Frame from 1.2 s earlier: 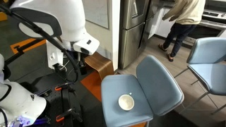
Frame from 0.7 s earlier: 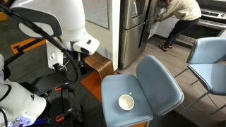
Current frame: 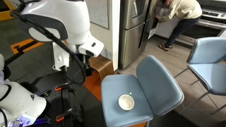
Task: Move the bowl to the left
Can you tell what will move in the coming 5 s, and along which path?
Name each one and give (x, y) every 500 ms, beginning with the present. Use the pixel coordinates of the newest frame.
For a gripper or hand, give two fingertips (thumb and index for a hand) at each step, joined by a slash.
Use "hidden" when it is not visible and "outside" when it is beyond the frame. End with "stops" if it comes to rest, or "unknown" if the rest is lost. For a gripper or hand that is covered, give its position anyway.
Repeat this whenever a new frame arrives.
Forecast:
white bowl: (126, 102) (126, 102) (126, 102) (126, 102) hidden hidden hidden hidden hidden (128, 84) hidden
human hand on the left: (157, 16)/(155, 16) (162, 19)/(160, 20) (160, 21)/(158, 21) (155, 20)/(154, 21) outside outside outside outside outside (159, 6)/(157, 7) (159, 9)/(158, 10)
gripper: (89, 75)/(85, 63) (109, 92)/(105, 81) (112, 105)/(112, 94) (114, 107)/(116, 96) (116, 108)/(122, 100) (118, 109)/(124, 104) (121, 109)/(123, 107) (127, 107)/(128, 106) (126, 95)/(127, 94) (124, 89)/(125, 88) (126, 88)/(127, 87)

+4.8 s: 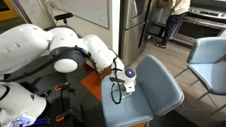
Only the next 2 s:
human hand on the left: (159, 6)/(157, 7) (161, 13)/(160, 15) (163, 23)/(162, 25) (163, 21)/(162, 23) (159, 18)/(157, 19)
gripper: (126, 88)/(126, 87) (126, 89)/(127, 88) (126, 91)/(128, 86) (125, 93)/(128, 84) (125, 93)/(125, 83)

